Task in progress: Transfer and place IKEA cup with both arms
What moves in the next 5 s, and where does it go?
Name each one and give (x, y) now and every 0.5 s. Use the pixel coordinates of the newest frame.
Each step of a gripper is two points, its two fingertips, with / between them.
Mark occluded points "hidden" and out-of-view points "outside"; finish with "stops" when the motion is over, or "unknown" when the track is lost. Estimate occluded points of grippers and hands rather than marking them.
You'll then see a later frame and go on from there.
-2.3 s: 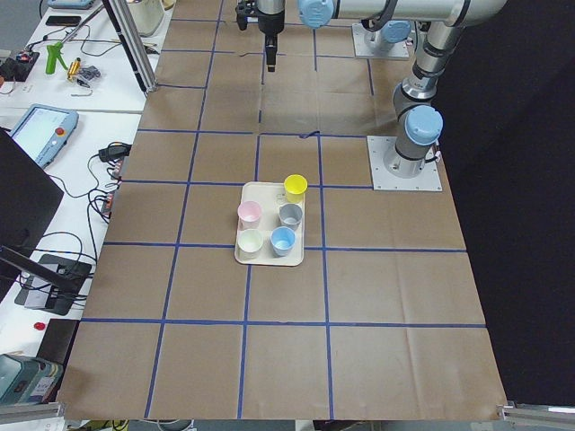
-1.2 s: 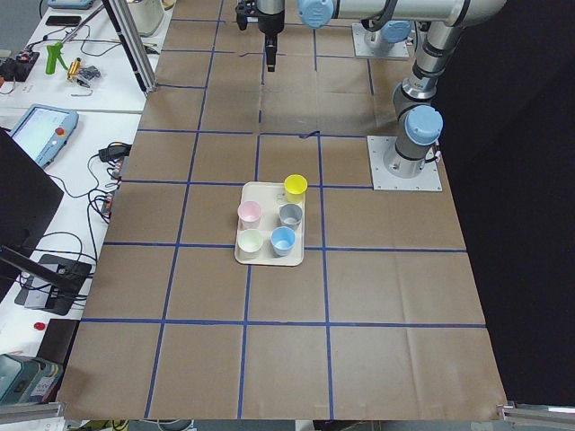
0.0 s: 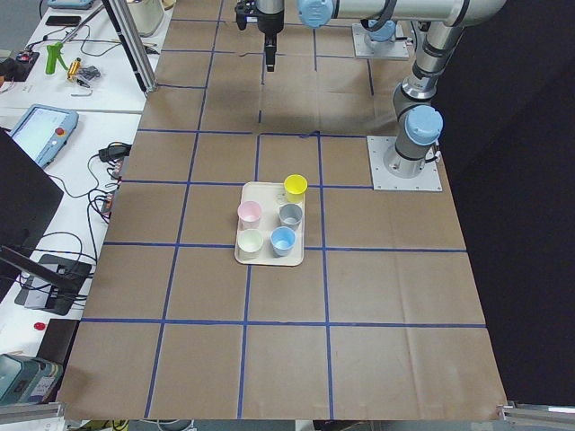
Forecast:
robot's left gripper: (271, 72)/(272, 53) (271, 72)/(271, 53) (271, 72)/(272, 53) (271, 71)/(272, 53) (271, 71)/(272, 53) (271, 71)/(272, 52) (271, 71)/(271, 53) (271, 71)/(271, 53) (269, 70)/(272, 51) (267, 62)/(269, 38) (263, 47)/(262, 17)
robot's right gripper: outside outside outside outside outside outside outside outside outside outside outside/(284, 3)

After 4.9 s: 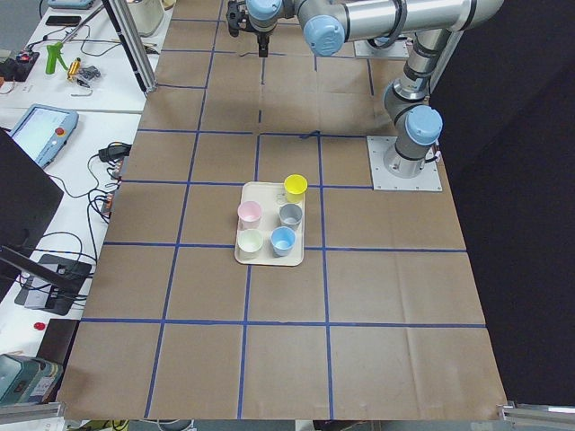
light blue cup: hidden hidden hidden (280, 10) hidden hidden hidden hidden hidden hidden (278, 117)
robot's left gripper: (264, 49)/(263, 20) (258, 28)/outside (266, 19)/outside (273, 20)/outside (280, 18)/outside (281, 16)/outside (279, 9)/(278, 3) (277, 4)/(277, 2) (276, 3)/(276, 2) (285, 56)/(285, 55) (280, 115)/(281, 115)
robot's right gripper: outside/(284, 1) outside/(286, 14) outside/(284, 17) outside/(283, 17) outside/(283, 17) outside/(283, 17) outside/(283, 17) outside/(281, 16) outside/(284, 16) (281, 2)/(282, 7) outside

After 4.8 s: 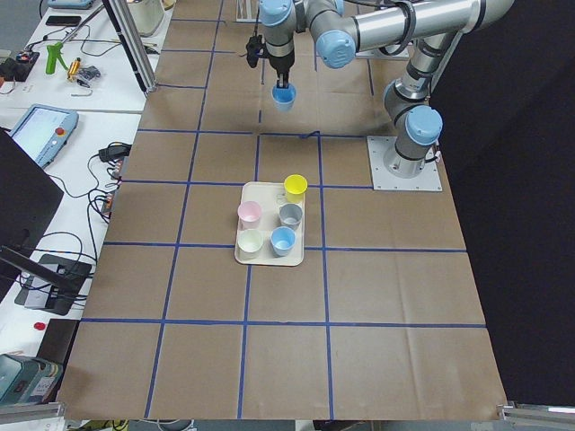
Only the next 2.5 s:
light blue cup: (284, 98) (272, 138) (260, 178) (261, 184) stops
robot's left gripper: (285, 90)/(286, 89) (270, 138)/(270, 138) (264, 172)/(264, 171) (265, 180)/(267, 176) (262, 173)/(270, 158) (264, 122)/(274, 105)

